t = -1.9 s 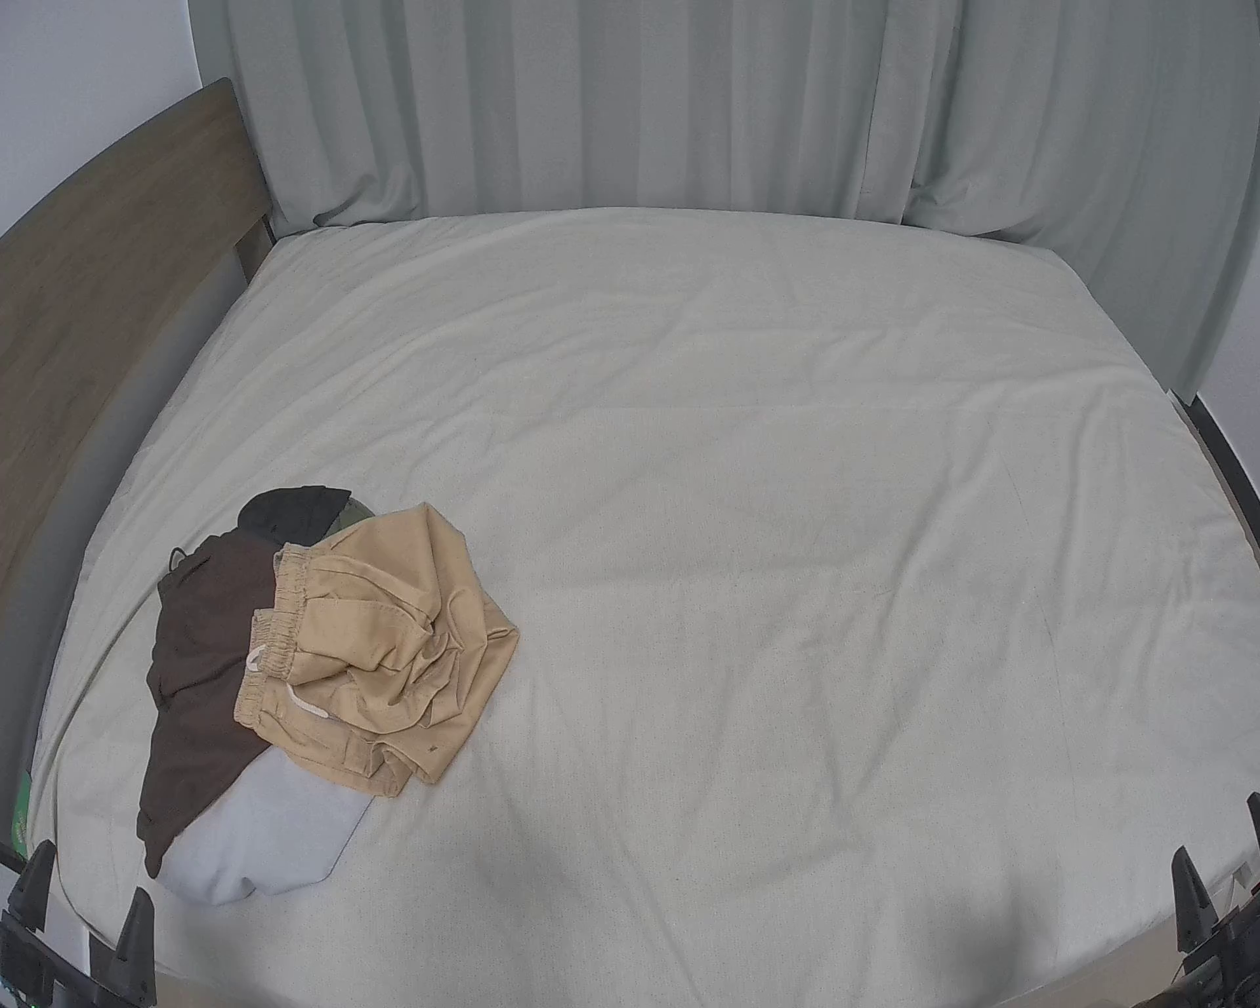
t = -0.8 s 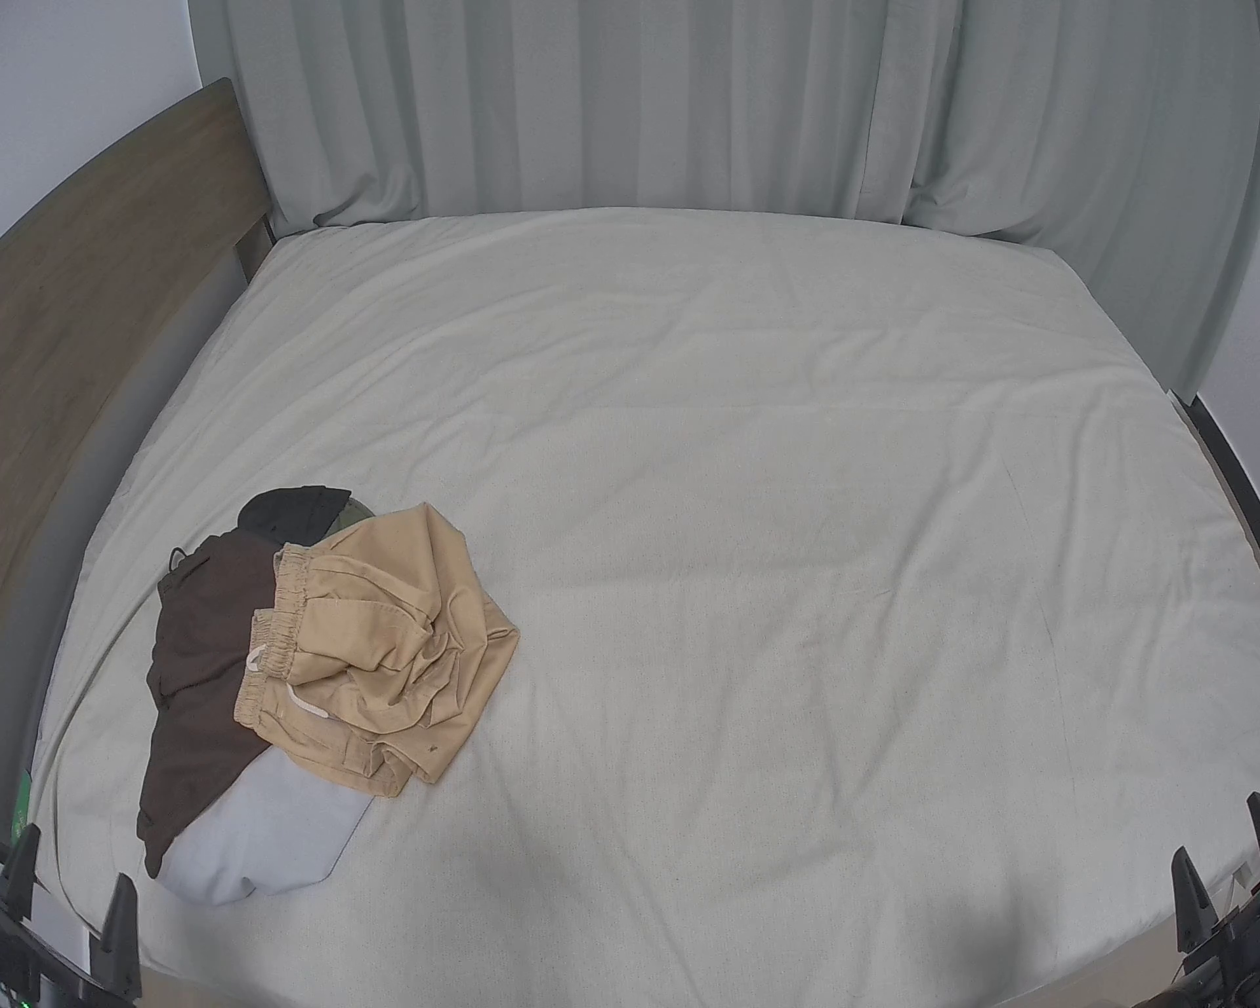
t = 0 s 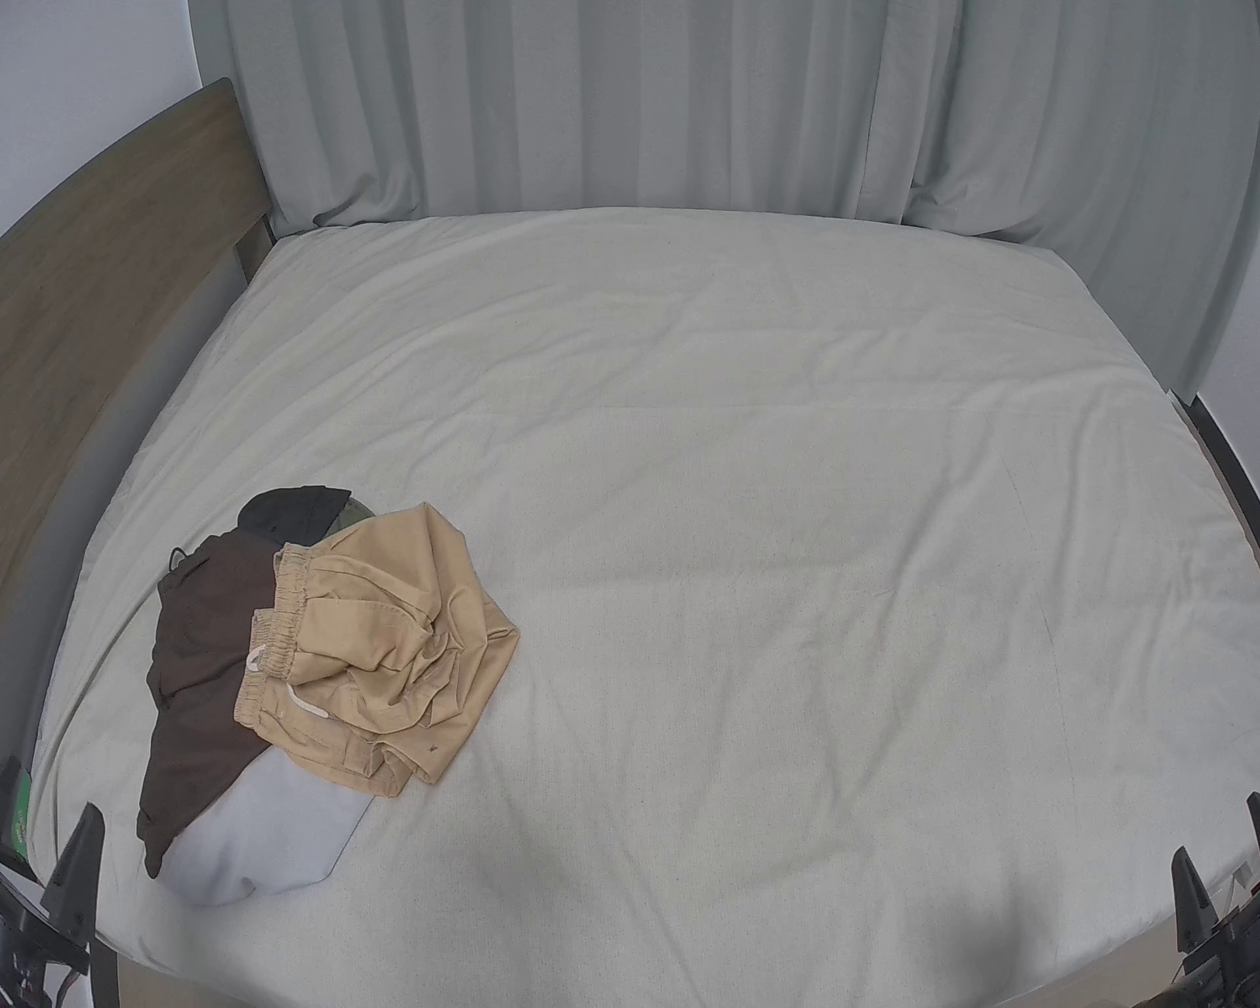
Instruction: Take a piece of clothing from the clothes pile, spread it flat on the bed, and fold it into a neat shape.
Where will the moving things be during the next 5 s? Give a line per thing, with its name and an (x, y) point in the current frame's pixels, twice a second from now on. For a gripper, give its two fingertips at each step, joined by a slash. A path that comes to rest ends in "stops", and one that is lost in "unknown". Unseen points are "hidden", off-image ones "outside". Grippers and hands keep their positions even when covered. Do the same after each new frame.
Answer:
robot's left gripper: (19, 760)/(95, 810) (50, 709)/(96, 734) (111, 660)/(163, 663) (162, 615)/(213, 606) (191, 600)/(243, 581) (215, 582)/(268, 563) (230, 580)/(277, 559) (239, 585)/(283, 566) (263, 600)/(308, 581) (290, 594)/(337, 577) (309, 593)/(358, 578)

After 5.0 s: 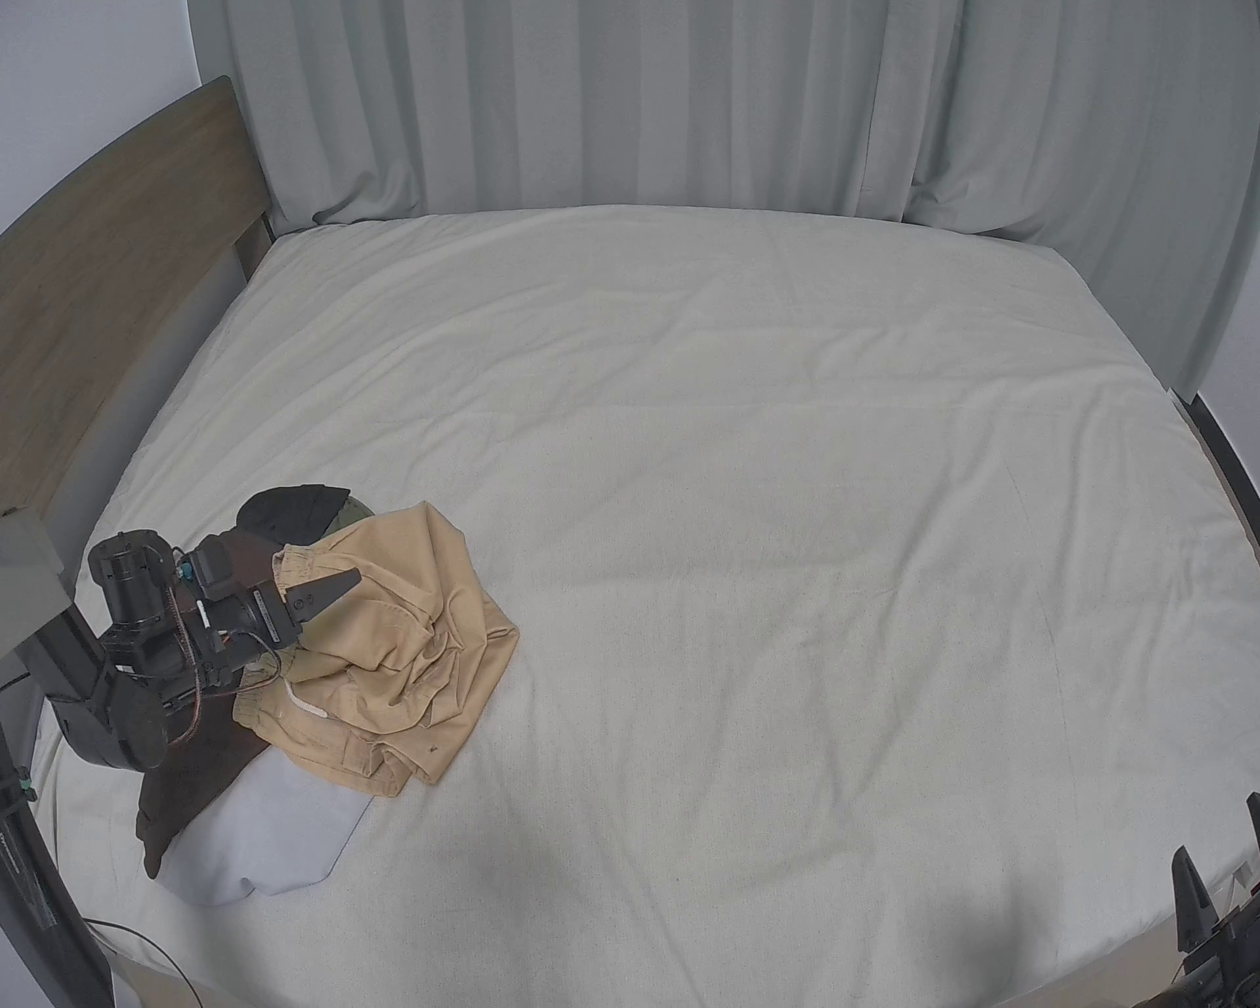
tan drawstring shorts: (378, 650) (378, 650) (380, 652) (387, 655) (391, 656) (391, 653) (385, 646) (398, 646) (439, 670) (486, 710) (695, 703)
robot's left gripper: (309, 593)/(358, 578) (326, 590)/(334, 587) (323, 591)/(326, 591) (331, 613)/(334, 613) (353, 597)/(356, 598) (350, 594)/(353, 593) (316, 533)/(317, 528) (314, 469)/(313, 462) (302, 412)/(299, 404) (425, 563)/(427, 558) (842, 604)/(848, 601)

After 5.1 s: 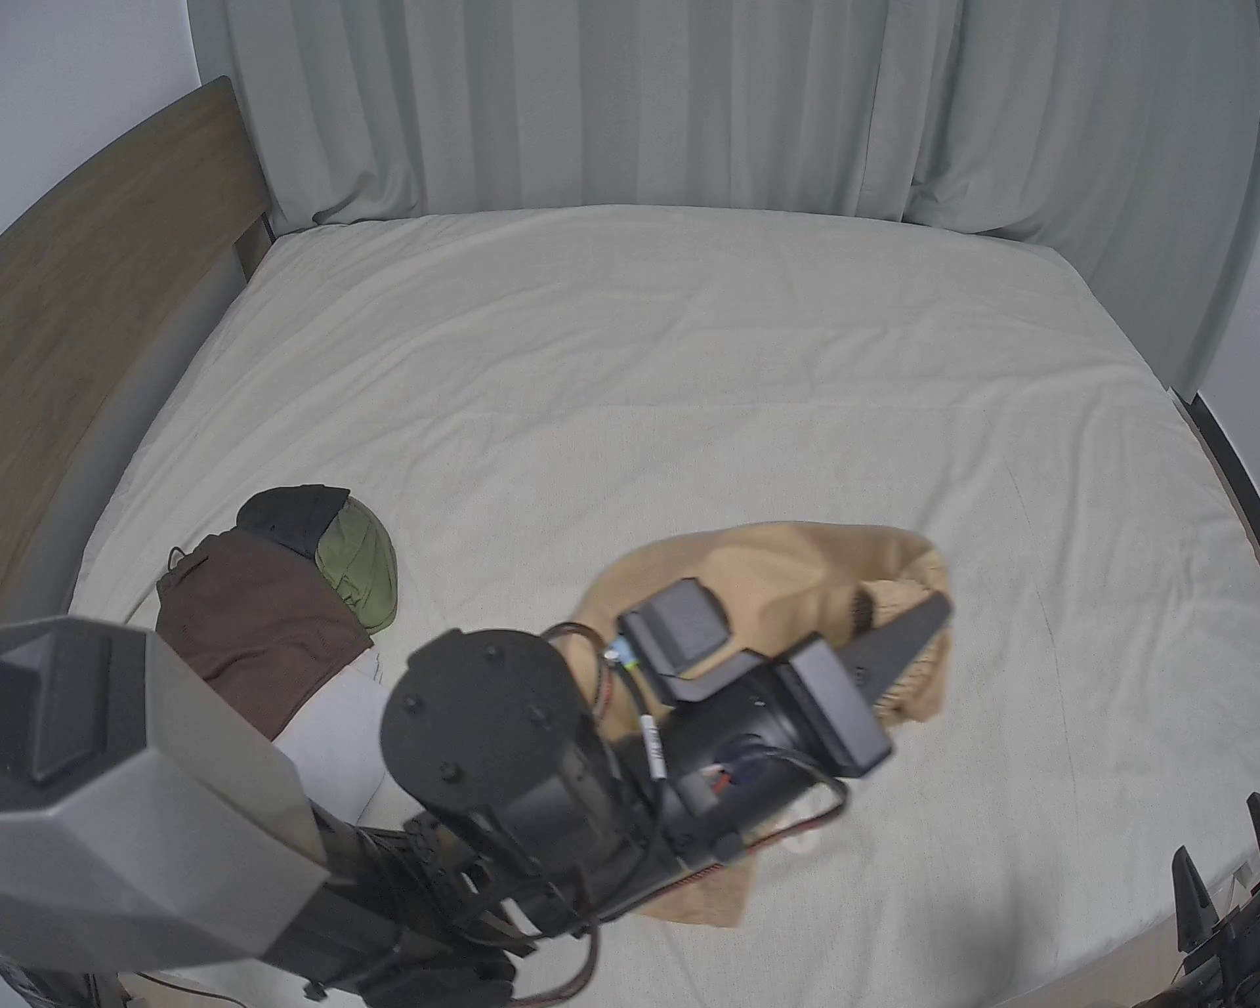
tan drawstring shorts: (744, 699) (994, 709) (728, 725) (713, 738) (693, 732) stops
robot's left gripper: (937, 610)/(943, 607) (967, 340)/(970, 328) (681, 536)/(685, 534) (553, 603)/(558, 601) (461, 584)/(466, 583) (460, 610)/(465, 610) stops
robot's right gripper: (1182, 848)/(1252, 796) (1182, 848)/(1252, 796) (1182, 848)/(1252, 796) (1182, 848)/(1252, 796) (1182, 849)/(1252, 796) (1182, 848)/(1252, 795) (1180, 850)/(1251, 795) (1224, 813)/outside (1211, 795)/outside (1134, 821)/(1194, 743) (1070, 847)/(1123, 767)

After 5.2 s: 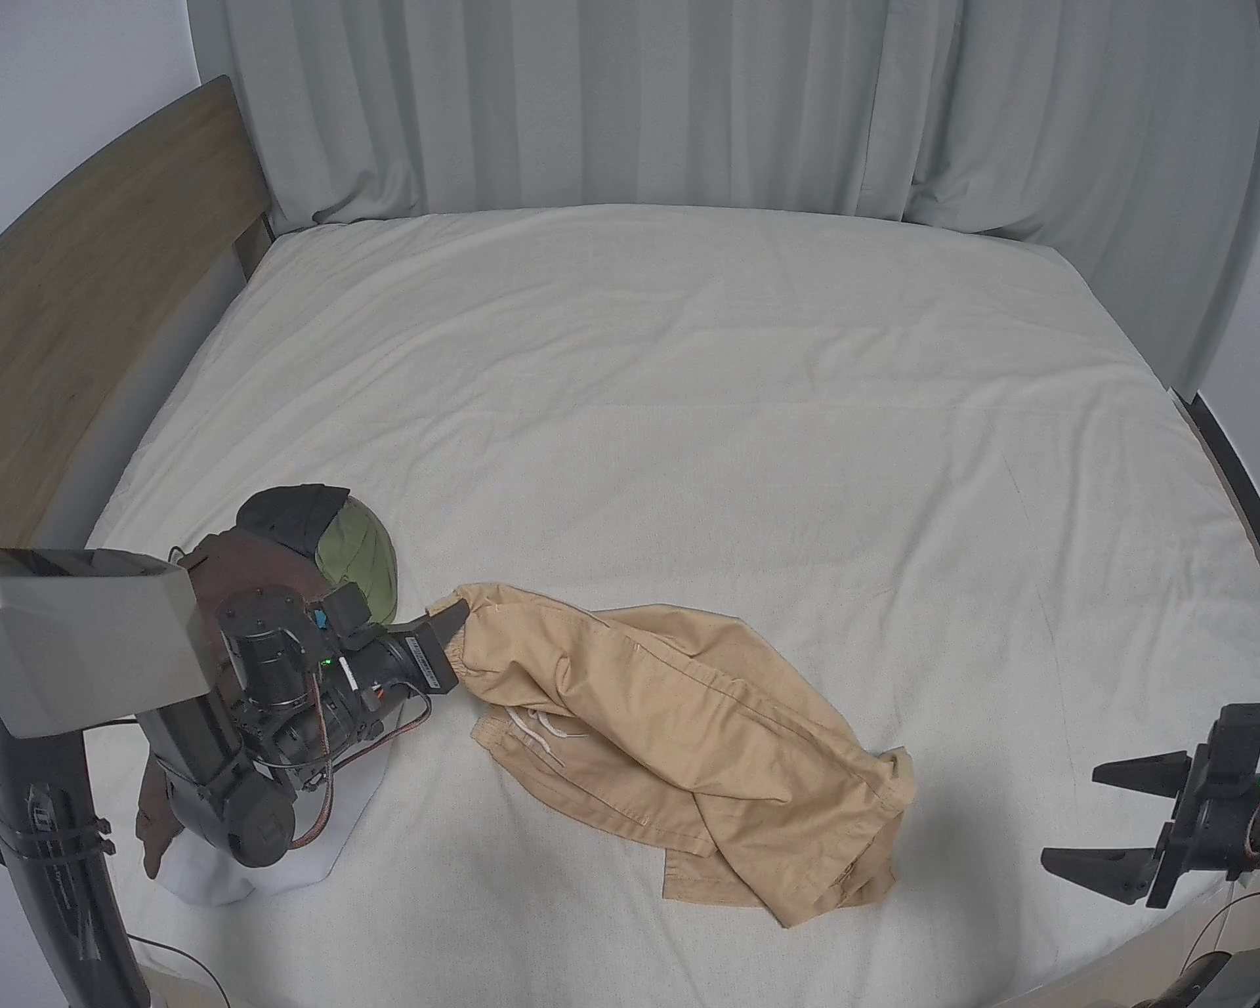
tan drawstring shorts: (693, 740) (693, 740) (693, 740) (693, 740) (693, 740) (693, 740) (693, 742) (680, 728) (674, 718) (673, 719) (665, 734)
robot's left gripper: (461, 610)/(466, 609) (462, 609)/(467, 608) (465, 613)/(470, 613) (462, 611)/(467, 611) (461, 610)/(466, 610) (461, 611)/(466, 610) (461, 611)/(466, 611) (415, 583)/(419, 582) (383, 556)/(387, 554) (422, 598)/(427, 597) (435, 619)/(439, 618)
robot's right gripper: (1046, 850)/(1097, 770) (984, 821)/(1030, 748) (919, 825)/(966, 779) (878, 847)/(928, 810) (844, 792)/(893, 772) (827, 798)/(872, 774) (832, 831)/(861, 811) (863, 766)/(864, 765) (906, 636)/(907, 635) (874, 701)/(876, 700) (858, 786)/(860, 784)

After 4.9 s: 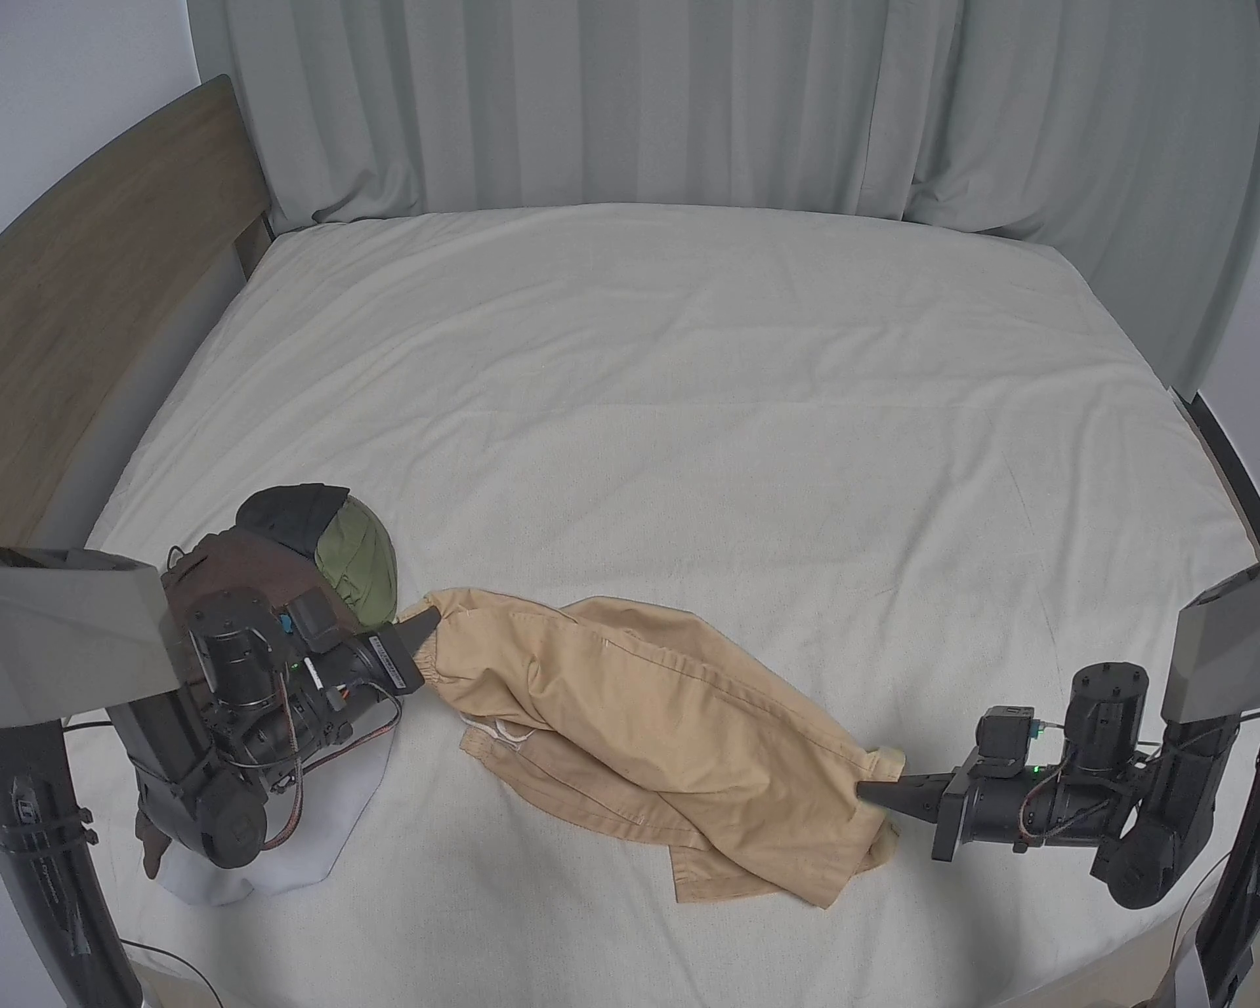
tan drawstring shorts: (665, 734) (665, 734) (665, 734) (665, 732) (665, 730) (670, 719) (669, 693) (656, 665) (643, 652) stops
robot's left gripper: (434, 618)/(438, 616) (436, 620)/(440, 619) (442, 622)/(446, 621) (442, 616)/(446, 615) (441, 613)/(445, 612) (436, 569)/(440, 568) (412, 515)/(415, 513) (370, 490)/(373, 487) (351, 481)/(353, 479) (387, 513)/(390, 512) (394, 517)/(398, 516)
robot's right gripper: (860, 784)/(862, 782) (824, 793)/(871, 751) (794, 781)/(839, 746) (787, 777)/(832, 744) (810, 759)/(814, 757) (813, 690)/(816, 689) (838, 592)/(840, 592) (868, 529)/(870, 529) (882, 493)/(884, 493) stops

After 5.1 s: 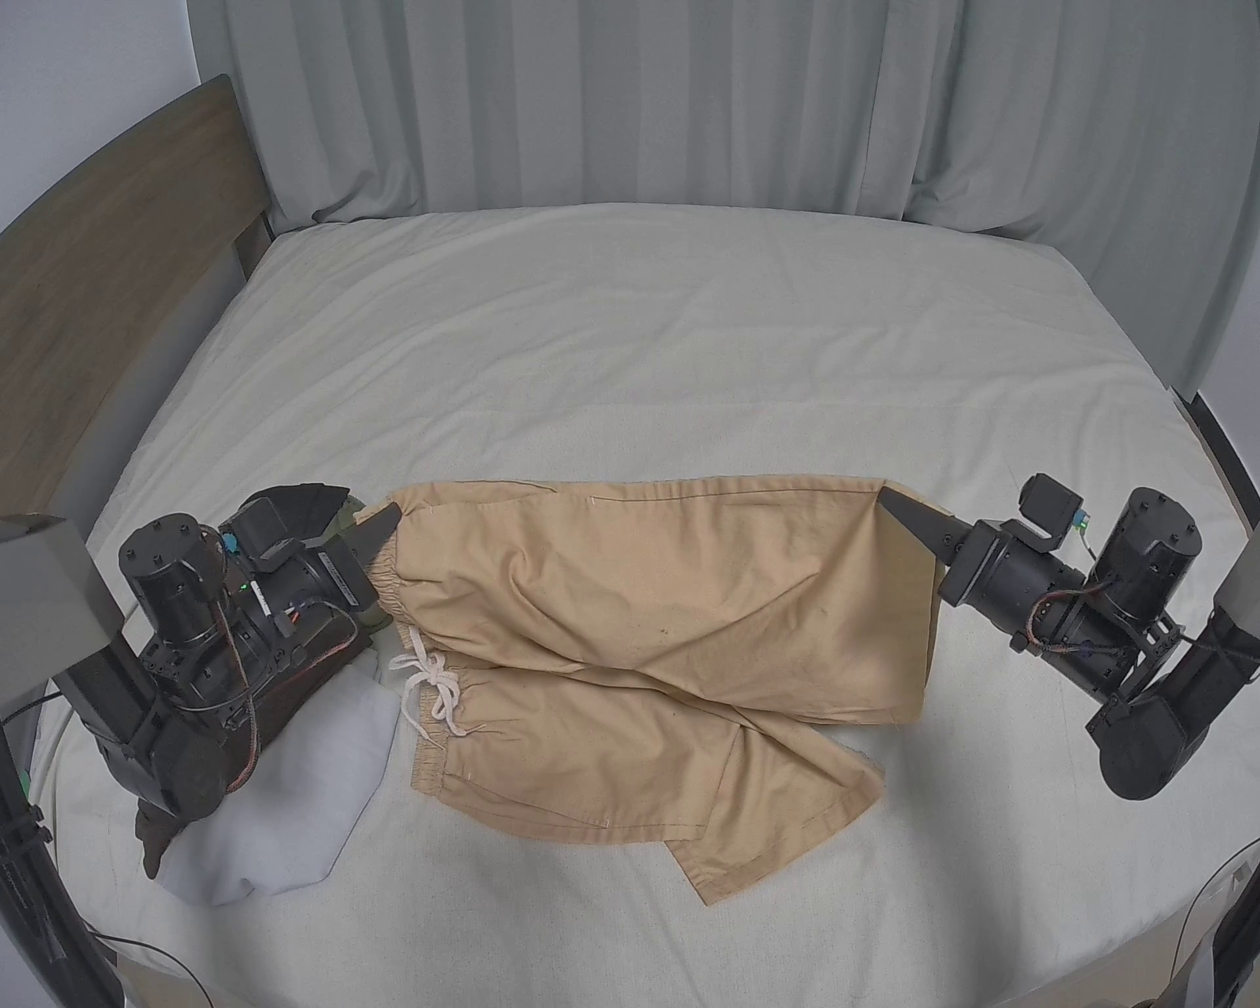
tan drawstring shorts: (654, 656) (655, 651) (656, 643) (655, 641) (654, 640) (654, 641) (654, 642) (654, 642) (654, 637) (656, 624) (654, 618)
robot's left gripper: (394, 515)/(398, 514) (392, 510)/(396, 510) (384, 505)/(388, 504) (376, 498)/(380, 497) (369, 494)/(373, 493) (367, 494)/(371, 493) (368, 494)/(372, 493) (367, 494)/(371, 492) (367, 486)/(371, 485) (381, 463)/(385, 461) (397, 456)/(401, 455)
robot's right gripper: (884, 490)/(886, 491) (894, 483)/(896, 483) (912, 476)/(914, 477) (923, 474)/(925, 474) (925, 476)/(928, 476) (932, 477)/(934, 478) (934, 478)/(936, 479) (934, 479)/(936, 479) (931, 475)/(933, 476) (926, 435)/(928, 436) (905, 423)/(908, 424)

